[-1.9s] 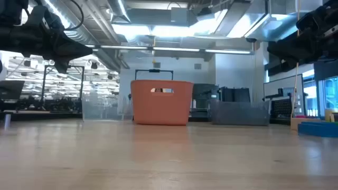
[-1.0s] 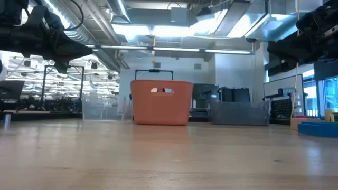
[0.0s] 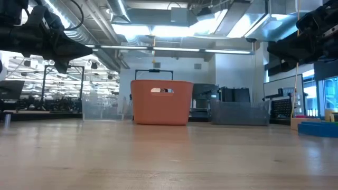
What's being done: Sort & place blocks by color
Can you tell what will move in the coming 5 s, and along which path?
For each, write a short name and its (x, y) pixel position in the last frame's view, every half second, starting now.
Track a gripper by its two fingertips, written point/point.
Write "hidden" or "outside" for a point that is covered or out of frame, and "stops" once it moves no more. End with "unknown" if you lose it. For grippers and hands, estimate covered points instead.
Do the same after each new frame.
robot's right gripper: (267, 49)/(266, 49) (267, 49)/(266, 49) (267, 49)/(266, 49) (267, 49)/(266, 49) (267, 49)/(266, 49) (267, 49)/(266, 49) (267, 41)/(266, 42) outside (254, 0)/(255, 10) (272, 69)/(291, 73) (289, 113)/(314, 113)

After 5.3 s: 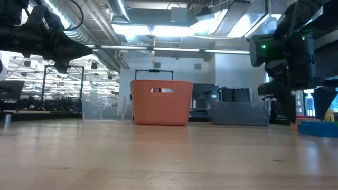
tan block: (305, 125) (304, 125) (261, 78) (217, 31) (191, 3) (191, 4) (178, 2) (165, 1) (162, 1) (161, 0) (156, 0)
robot's left gripper: (92, 52)/(92, 52) (92, 52)/(92, 52) (92, 52)/(92, 52) (93, 42)/(93, 42) (93, 37)/(93, 37) (97, 25)/(95, 16) outside outside outside outside outside
robot's right gripper: (293, 123)/(319, 121) (297, 125)/(309, 125) (216, 53)/(220, 60) outside/(186, 5) outside/(186, 4) outside/(187, 5) outside/(169, 0) outside outside outside outside

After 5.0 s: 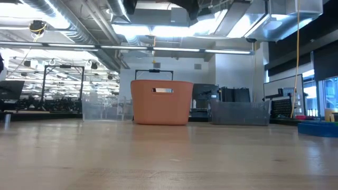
tan block: (156, 0) (129, 1) (123, 1) (119, 2) (119, 2) (119, 3) (117, 19) (109, 69) (107, 97) (107, 111) (107, 115)
robot's left gripper: outside outside outside outside outside outside (118, 17)/(120, 11) (113, 67)/(115, 66) (111, 101)/(112, 101) (112, 105)/(113, 105) (125, 70)/(128, 67)
robot's right gripper: outside outside/(191, 11) outside/(207, 14) outside/(228, 20) outside/(217, 3) stops

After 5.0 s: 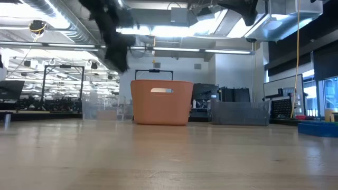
robot's left gripper: (125, 70)/(128, 67) outside outside outside outside outside outside outside outside stops
robot's right gripper: outside/(217, 4) outside/(217, 4) outside/(217, 3) outside/(217, 2) outside/(217, 2) outside/(228, 15) (314, 57)/outside (308, 116)/outside (304, 128)/outside (293, 108)/(305, 111) outside

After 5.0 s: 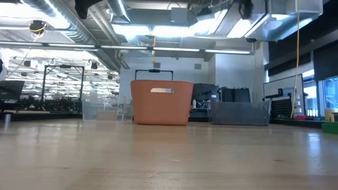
blue block: hidden hidden (219, 36) (236, 95) (237, 118) stops
robot's right gripper: outside outside (216, 42)/(221, 46) (233, 104)/(239, 104) (229, 114)/(240, 115) (225, 111)/(240, 113) (217, 60)/(226, 68) outside outside (255, 63)/(270, 76) (316, 106)/outside

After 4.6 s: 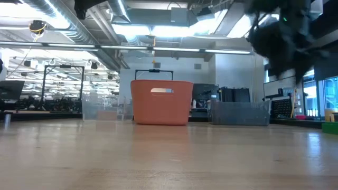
green block: (333, 128) (333, 128) (333, 128) (327, 129) (294, 114) (255, 62) (216, 1) (212, 6) (202, 13) (170, 53) (170, 75)
robot's right gripper: (281, 81)/(300, 87) (322, 111)/outside (326, 126)/outside (309, 132)/outside (288, 121)/(301, 123) (214, 12)/(216, 23) outside outside (193, 7)/(195, 19) (164, 50)/(169, 55) (163, 74)/(171, 78)

